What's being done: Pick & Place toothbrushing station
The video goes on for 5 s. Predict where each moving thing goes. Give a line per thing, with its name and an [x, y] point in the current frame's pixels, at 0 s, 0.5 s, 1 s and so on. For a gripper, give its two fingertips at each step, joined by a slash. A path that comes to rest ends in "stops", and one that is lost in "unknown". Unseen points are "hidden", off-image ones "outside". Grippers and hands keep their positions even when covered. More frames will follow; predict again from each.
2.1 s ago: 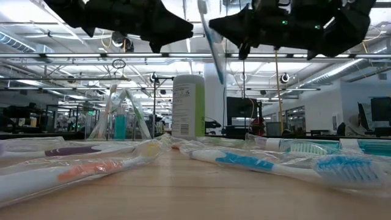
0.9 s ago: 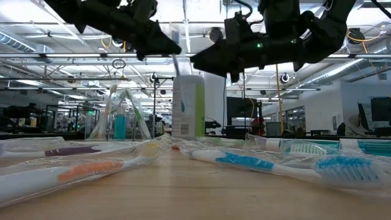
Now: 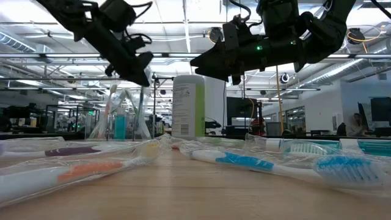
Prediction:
blue wrapped toothbrush: [142, 103] [142, 106] [142, 108] [142, 111] stops
orange wrapped toothbrush: [15, 145] [15, 145] [15, 145] [15, 145] [15, 145] [26, 141] [92, 106] [151, 68] [153, 98] [148, 107] [147, 113]
robot's left gripper: [148, 84]/[149, 84] [139, 93]/[146, 94] [125, 84]/[131, 82] [56, 123]/[60, 115] [19, 152]/[20, 143] [20, 160]/[16, 158] [123, 95]/[124, 95] [161, 50]/[163, 50] [160, 79]/[161, 79] [161, 88]/[162, 88] [152, 92]/[159, 96]
robot's right gripper: [191, 65]/[196, 71] [191, 65]/[196, 71] [191, 65]/[196, 71] [191, 66]/[196, 73] [191, 67]/[196, 73] [192, 69]/[197, 75] [192, 70]/[197, 76] [193, 76]/[198, 85] [193, 74]/[198, 84] [193, 74]/[198, 83] [191, 69]/[196, 77]

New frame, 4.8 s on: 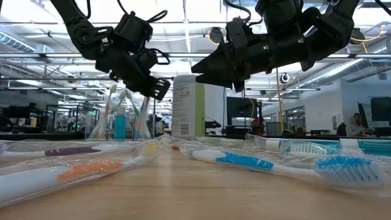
purple wrapped toothbrush: [66, 151] [66, 151] [66, 151] [67, 151] [69, 150] [81, 121] [129, 17] [120, 12] [116, 38] [111, 67] [105, 80]
robot's left gripper: [150, 91]/[154, 93] [151, 79]/[159, 84] [131, 98]/[132, 93] [81, 133]/[48, 140] [73, 162]/[51, 169] [100, 110]/[95, 112] outside outside [123, 27]/[123, 26] [119, 59]/[119, 59] [113, 68]/[114, 68]
robot's right gripper: [192, 72]/[197, 80] [192, 70]/[196, 78] [192, 70]/[197, 78] [194, 74]/[199, 79] [194, 74]/[199, 79] [194, 74]/[199, 80] [194, 74]/[199, 79] [194, 74]/[199, 80] [194, 74]/[199, 81] [196, 85]/[202, 91] [198, 89]/[204, 96]

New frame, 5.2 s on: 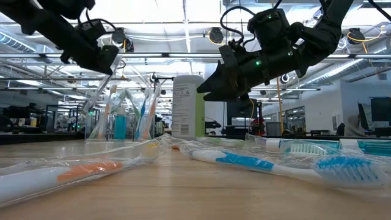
purple wrapped toothbrush: [103, 83] [115, 82] [110, 97] [106, 101] [102, 105] [98, 109] [98, 110] [104, 110] [108, 111] stops
robot's left gripper: [112, 73]/[112, 73] [123, 68]/[124, 68] [117, 86]/[118, 87] [107, 88]/[107, 88] [99, 98]/[100, 99] [98, 102]/[99, 102] [96, 101]/[101, 103] [98, 94]/[108, 95] [101, 84]/[110, 82] stops
robot's right gripper: [198, 91]/[205, 98] [198, 91]/[204, 98] [198, 91]/[204, 98] [198, 91]/[204, 98] [198, 91]/[204, 98] [198, 91]/[204, 98] [198, 91]/[204, 98] [198, 92]/[203, 99] [190, 68]/[193, 76] [291, 133]/[291, 134] [268, 137]/[272, 138]

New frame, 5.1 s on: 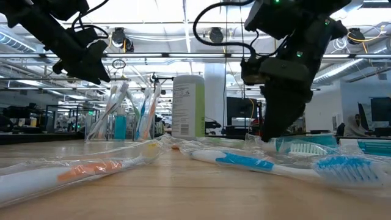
small teal mouthwash bottle: [300, 144] [318, 147] [304, 142] [190, 59] [196, 64] [201, 61] [203, 65] [205, 64] [205, 64] [206, 65] [202, 68]
robot's left gripper: [101, 83]/[110, 81] [101, 83]/[110, 81] [101, 83]/[110, 81] [125, 67]/[126, 58] [162, 30]/[154, 28] [193, 40]/[185, 44] [195, 50]/[182, 57] [195, 49]/[190, 52] [197, 44]/[191, 48] [195, 46]/[191, 50] [196, 48]/[191, 51]
robot's right gripper: [270, 141]/[273, 142] [283, 149]/[284, 149] [262, 140]/[263, 141] [172, 34]/[172, 41] [177, 42]/[176, 49] [180, 37]/[178, 45] [182, 41]/[180, 50] [182, 40]/[180, 49] [182, 39]/[179, 47] [181, 40]/[179, 48] [181, 38]/[178, 51]

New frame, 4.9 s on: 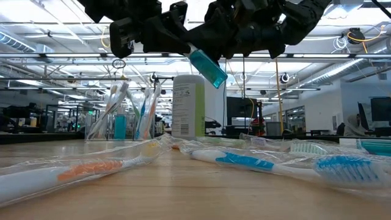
blue wrapped toothbrush: [142, 113] [142, 113] [142, 113] [142, 113] [142, 113] [142, 113] [148, 113] [152, 114] stops
orange wrapped toothbrush: [151, 111] [151, 111] [151, 111] [151, 111] [151, 111] [151, 111] [157, 113] [160, 114] stops
small teal mouthwash bottle: [206, 66] [186, 76] [167, 85] [145, 88] [137, 97] [132, 98] [128, 103] [126, 105] [131, 105] [131, 110] [130, 114]
clear plastic organizer: [120, 125] [120, 125] [120, 125] [120, 125] [120, 125] [120, 125] [127, 125] [131, 125] stops
small teal mouthwash bottle: [120, 124] [120, 124] [120, 124] [120, 124] [120, 124] [120, 124] [130, 125] [136, 125] stops
robot's left gripper: [197, 46]/[191, 50] [191, 61]/[186, 64] [175, 81]/[171, 84] [149, 71]/[147, 72] [139, 83]/[137, 84] [134, 87]/[132, 87] [123, 95]/[123, 95] [124, 95]/[123, 95] [125, 94]/[124, 95] [125, 99]/[125, 99] [128, 105]/[127, 105]
robot's right gripper: [181, 37]/[178, 50] [185, 53]/[182, 66] [190, 65]/[187, 78] [195, 76]/[193, 88] stops

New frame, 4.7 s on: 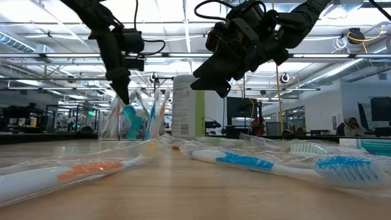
small teal mouthwash bottle: [130, 114] [130, 114] [128, 124] stops
green wrapped toothbrush: [217, 142] [217, 142] [217, 142] [217, 142] [217, 142] [217, 142] [220, 143] [203, 121] [192, 62] [184, 28] [184, 28]
robot's left gripper: [127, 103]/[127, 104] [127, 105]/[127, 105] [129, 103]/[129, 105] [124, 91]/[124, 94] [139, 71]/[140, 68] [133, 67]/[133, 65] [126, 59]/[128, 57] [130, 62]/[131, 59] [131, 7]/[128, 2] [148, 30]/[143, 25] [171, 20]/[166, 13]
robot's right gripper: [195, 75]/[193, 86] [195, 76]/[193, 86] [195, 76]/[193, 86] [195, 76]/[193, 86] [209, 92]/[206, 102] [212, 119]/[218, 121] [214, 147]/[218, 147] [186, 115]/[186, 115] [179, 40]/[178, 41] [177, 26]/[177, 27] [177, 25]/[177, 27]

